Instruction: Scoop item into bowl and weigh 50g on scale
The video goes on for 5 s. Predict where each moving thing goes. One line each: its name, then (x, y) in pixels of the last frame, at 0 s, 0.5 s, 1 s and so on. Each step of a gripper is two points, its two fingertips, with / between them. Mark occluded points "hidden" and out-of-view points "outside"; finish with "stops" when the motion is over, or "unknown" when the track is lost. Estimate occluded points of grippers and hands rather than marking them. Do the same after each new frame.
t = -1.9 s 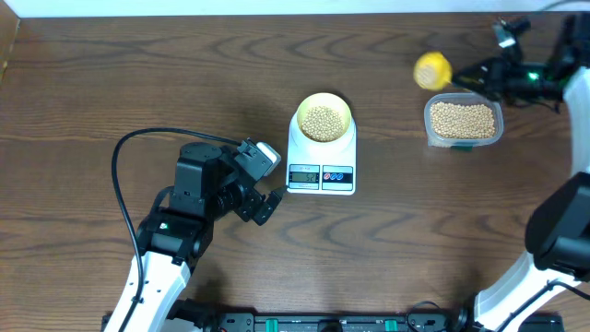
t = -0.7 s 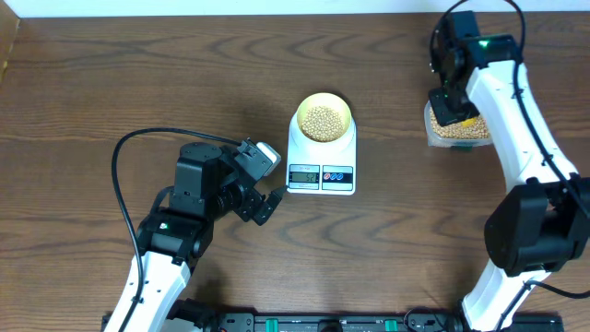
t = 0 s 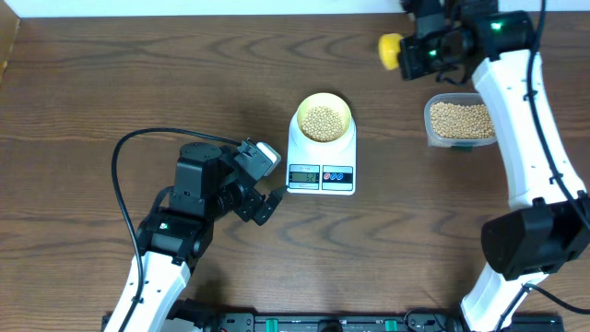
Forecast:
yellow measuring scoop: (398, 53) (341, 72) (327, 92) (330, 103) (329, 107) (329, 109) (327, 111) (325, 113) (324, 115) (321, 116) (315, 117)
robot's right gripper: (395, 59)/(395, 59) (346, 78)/(346, 78) (334, 95)/(334, 95) (336, 107)/(336, 107) (335, 109)/(335, 109) (336, 112)/(336, 112) (334, 114)/(334, 114) (332, 117)/(332, 117) (330, 118)/(330, 118) (328, 120)/(328, 120) (323, 121)/(323, 121)

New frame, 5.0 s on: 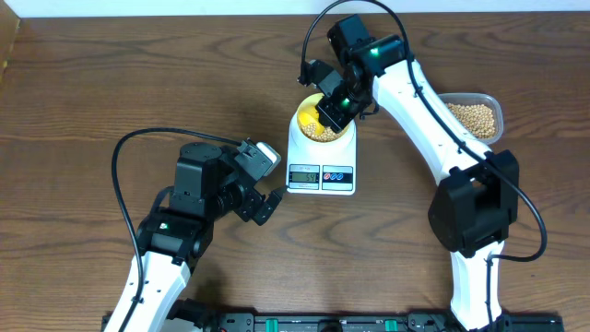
yellow measuring scoop: (315, 117) (321, 111) (336, 96) (366, 72) (436, 76) (483, 99) (485, 100) (464, 77) (402, 70) (344, 86) (329, 99)
robot's right gripper: (323, 121)/(323, 121) (332, 113)/(332, 113) (347, 97)/(347, 97) (377, 73)/(377, 73) (463, 73)/(463, 73) (487, 101)/(487, 101) (484, 97)/(484, 97) (461, 80)/(461, 80) (380, 61)/(380, 61) (341, 90)/(341, 90) (334, 104)/(334, 104)

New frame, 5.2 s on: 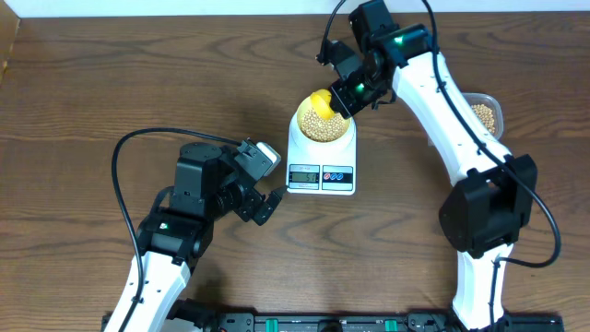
yellow measuring scoop: (327, 104) (324, 112) (323, 113) (321, 115) (318, 116) (315, 117) (320, 113) (328, 104) (334, 97) (364, 84) (442, 66)
robot's right gripper: (333, 107)/(333, 107) (330, 114)/(330, 114) (328, 115)/(328, 115) (325, 118)/(325, 118) (325, 120)/(325, 120) (321, 122)/(321, 122) (331, 113)/(331, 113) (335, 108)/(335, 108) (342, 99)/(342, 99) (366, 85)/(366, 85) (461, 70)/(461, 70)

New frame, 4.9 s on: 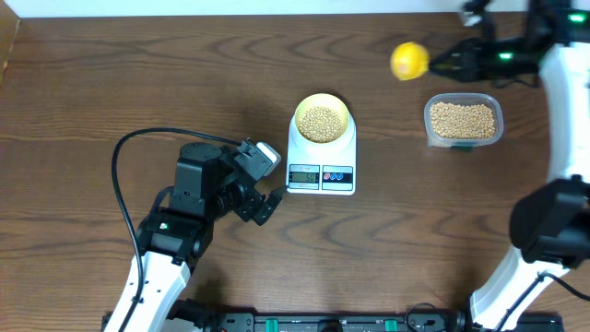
yellow measuring scoop: (417, 63) (464, 80) (470, 101) (473, 106) (465, 106) (459, 106) (454, 114) (450, 129) stops
robot's right gripper: (435, 67)/(435, 67) (498, 90)/(498, 90) (472, 103)/(472, 103) (470, 102)/(470, 102) (466, 100)/(466, 100) (461, 94)/(461, 94) (456, 101)/(468, 117) (454, 107)/(471, 126) (453, 90)/(478, 110) (504, 59)/(562, 81) (527, 105)/outside

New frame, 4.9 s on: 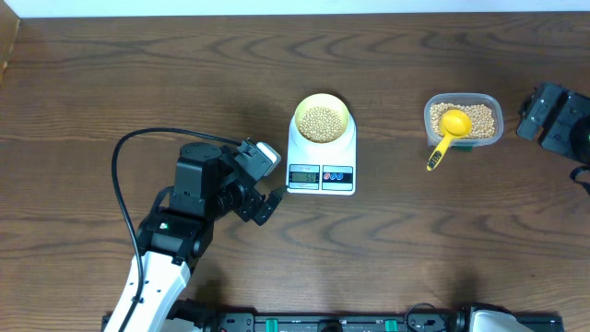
robot's right gripper: (527, 104)/outside (528, 105)/outside (528, 105)/outside (528, 105)/outside (528, 105)/outside (544, 92)/outside (531, 130)/outside (499, 152)/(555, 168) (468, 173)/(523, 178) (448, 180)/(502, 180) (444, 185)/(497, 183)

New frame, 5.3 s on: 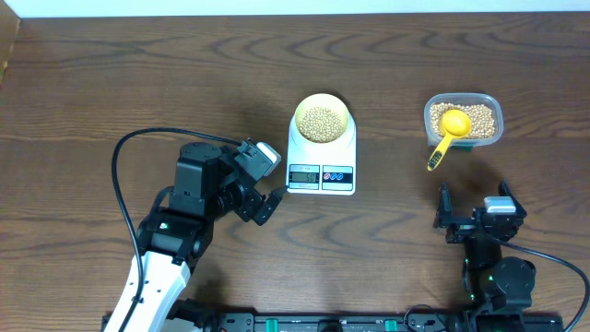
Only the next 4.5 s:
robot's left gripper: (251, 153)/(285, 187) (251, 153)/(285, 187) (251, 153)/(285, 187) (251, 154)/(285, 187) (241, 157)/(279, 194) (207, 149)/(258, 178) (178, 163)/(234, 179) (171, 171)/(227, 184) stops

